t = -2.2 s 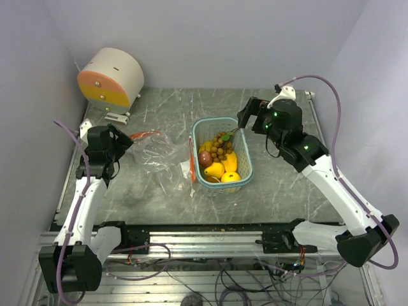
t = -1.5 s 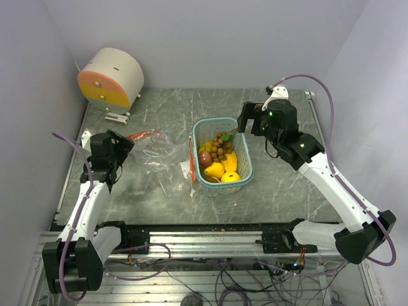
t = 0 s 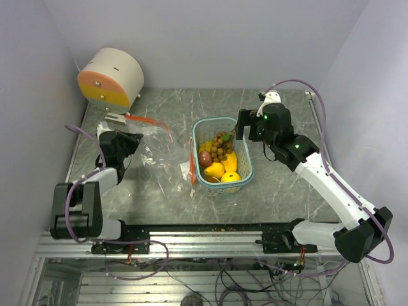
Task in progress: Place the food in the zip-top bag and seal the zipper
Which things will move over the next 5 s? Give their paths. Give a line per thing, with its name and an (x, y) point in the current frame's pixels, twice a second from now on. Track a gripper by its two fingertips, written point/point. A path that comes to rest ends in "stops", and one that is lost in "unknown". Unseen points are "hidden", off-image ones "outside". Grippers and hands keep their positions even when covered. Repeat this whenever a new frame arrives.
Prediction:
clear zip-top bag with orange zipper: (155, 142) (158, 129) (167, 134) (169, 135) (168, 135) (169, 135) (170, 138) (173, 143) (176, 144) stops
robot's left gripper: (142, 135)/(142, 135) (140, 111)/(140, 111) (156, 136)/(156, 136) (157, 136)/(157, 136) (157, 137)/(157, 137) (157, 137)/(157, 137) (158, 137)/(158, 137) (161, 134)/(161, 134) (161, 136)/(161, 136) stops
robot's right gripper: (236, 127)/(260, 125) (220, 131)/(239, 125) (215, 134)/(225, 120) (193, 143)/(199, 133) (194, 132)/(198, 127) (197, 126)/(203, 122) (186, 142)/(190, 134) (188, 147)/(193, 137) (204, 130)/(213, 119) (194, 136)/(201, 124) (192, 134)/(199, 125)

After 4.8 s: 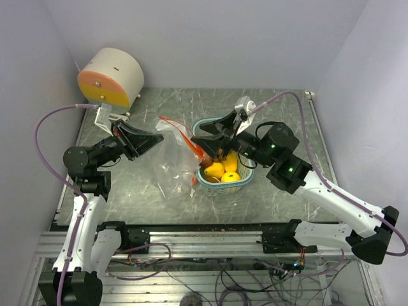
clear zip-top bag with orange zipper: (177, 145) (176, 144) (170, 137) (182, 126) (187, 111) (195, 95) (190, 98) (191, 96) (194, 98) (195, 104) (176, 117)
robot's left gripper: (162, 137)/(162, 137) (162, 136)/(162, 136) (162, 131)/(162, 131) (158, 125)/(163, 137) (142, 124)/(156, 141) (151, 135)/(159, 142) (150, 122)/(159, 125) (172, 118)/(185, 120) (170, 111)/(185, 111) (185, 106)/(188, 106) (149, 103)/(149, 103)
robot's right gripper: (192, 137)/(199, 125) (193, 139)/(198, 132) (194, 142)/(195, 141) (219, 113)/(220, 113) (223, 114)/(224, 114) (209, 115)/(210, 115) (192, 120)/(193, 120) (187, 117)/(188, 117) (188, 119)/(189, 119) (188, 122)/(189, 122) (190, 119)/(191, 119)

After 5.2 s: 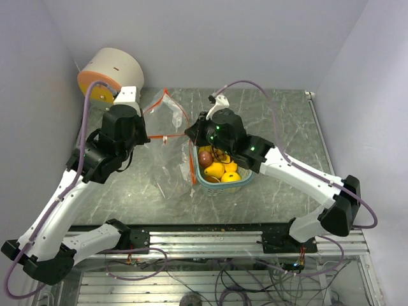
clear zip-top bag with orange zipper: (166, 124) (166, 144) (165, 154) (162, 153) (159, 159) (162, 170) (164, 163) stops
clear zip-top bag with orange zipper: (173, 170) (169, 173) (166, 175) stops
bunch of brown longans: (221, 146) (221, 146) (221, 146) (222, 146) (222, 146) (222, 146) (222, 146) (222, 146) (219, 141) (212, 133) (188, 141)
robot's left gripper: (143, 125)/(143, 125) (152, 151)/(152, 151) (159, 149)/(159, 149) (153, 145)/(153, 145) (132, 141)/(132, 141) (147, 157)/(147, 157) (145, 151)/(145, 151) (146, 150)/(146, 150) (146, 150)/(146, 150) (149, 150)/(149, 150) (152, 149)/(152, 149)
robot's right gripper: (187, 130)/(188, 130) (188, 147)/(194, 146) (170, 139)/(182, 135) (172, 144)/(183, 141) (172, 147)/(183, 145) (171, 154)/(185, 147) (205, 136)/(222, 135) (219, 137)/(233, 139) (225, 136)/(226, 136) (220, 126)/(220, 126) (192, 139)/(193, 138)

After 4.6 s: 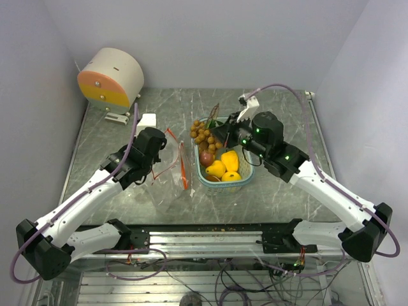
clear zip-top bag with orange zipper: (164, 162) (165, 162) (165, 158) (168, 156) (167, 157) (167, 157) (167, 158) (164, 159) (160, 158) (160, 157) (161, 136)
bunch of brown longans: (205, 135) (181, 143) (176, 143) (174, 138) (173, 144) (171, 149) (169, 154) (165, 158) (160, 156) (161, 156) (162, 141)
robot's left gripper: (150, 149)/(150, 149) (153, 148)/(153, 148) (151, 144)/(151, 144) (158, 146)/(158, 146) (164, 147)/(164, 147) (166, 145)/(166, 145) (165, 141)/(165, 141) (152, 147)/(152, 147) (148, 141)/(148, 141) (147, 141)/(147, 141) (138, 137)/(138, 137)
robot's right gripper: (212, 130)/(212, 129) (188, 137)/(188, 136) (185, 136)/(185, 136) (177, 129)/(178, 129) (168, 139)/(169, 139) (176, 140)/(177, 140) (165, 153)/(170, 152) (176, 149)/(186, 146) (177, 156)/(185, 153) (176, 160)/(177, 159) (168, 128)/(169, 127)

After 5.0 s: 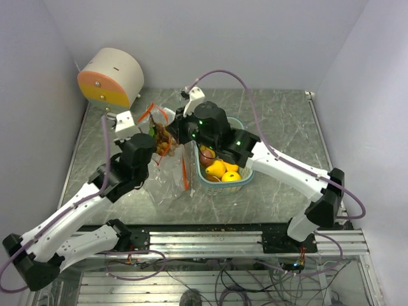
clear zip-top bag with orange zipper: (161, 134) (164, 122) (171, 151) (171, 122) (165, 134) (161, 147) (158, 156) stops
clear zip-top bag with orange zipper: (166, 177) (166, 177) (167, 182) (157, 182) (158, 183) (160, 188) stops
bunch of brown longans: (163, 139) (163, 128) (168, 158) (184, 125) (171, 145) (163, 158) (157, 167) stops
robot's left gripper: (139, 137)/(139, 137) (138, 121)/(138, 121) (152, 146)/(152, 146) (136, 127)/(136, 127) (128, 133)/(128, 133) (143, 158)/(143, 158) (142, 156)/(142, 156) (141, 154)/(141, 154) (142, 154)/(142, 154) stops
robot's right gripper: (167, 127)/(168, 127) (186, 106)/(187, 106) (181, 144)/(181, 144) (187, 99)/(187, 99) (181, 127)/(182, 126) (187, 143)/(202, 138) (209, 154)/(226, 151) (213, 162)/(231, 160) (213, 160)/(228, 158) (210, 164)/(223, 161) (210, 150)/(228, 147)

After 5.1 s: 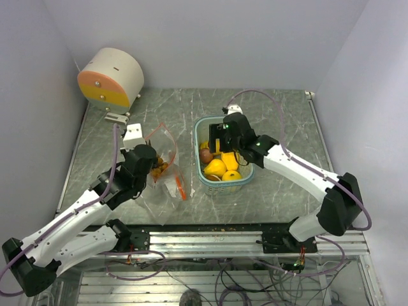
light blue plastic basket: (224, 154) (224, 154) (223, 154) (222, 154) (220, 154) (219, 154) (219, 154) (219, 154) (215, 153) (209, 151) (208, 150)
dark red round fruit: (206, 156) (206, 156) (205, 158) (205, 158) (203, 158) (202, 157) (201, 157) (201, 157) (198, 157) (193, 155) (193, 155)
yellow pear: (215, 168) (215, 168) (215, 168) (215, 168) (212, 169) (210, 169) (209, 168) (209, 168) (206, 167) (200, 165) (200, 164)
yellow bell pepper: (230, 161) (230, 161) (230, 161) (229, 161) (227, 161) (226, 161) (226, 160) (226, 160) (222, 160) (216, 158) (215, 157)
round yellow fruit: (232, 177) (232, 177) (231, 177) (231, 177) (229, 177) (228, 177) (228, 177) (228, 177) (225, 176) (219, 173) (218, 173)
yellow starfruit: (210, 148) (210, 148) (208, 149) (208, 149) hidden hidden (209, 148) (209, 148) (205, 147) (200, 144) (200, 144)
brown halved fruit: (213, 179) (213, 179) (212, 179) (212, 179) (210, 180) (209, 180) (209, 180) (209, 180) (206, 178) (200, 176) (199, 175)
robot's right gripper: (209, 144)/(228, 142) (200, 151)/(212, 149) (208, 149)/(209, 149) (205, 150)/(215, 148) (198, 164)/(208, 160) (203, 164)/(208, 162) (204, 143)/(209, 141) (195, 153)/(212, 149) (191, 155)/(204, 152) (198, 149)/(199, 149) (202, 146)/(206, 145)

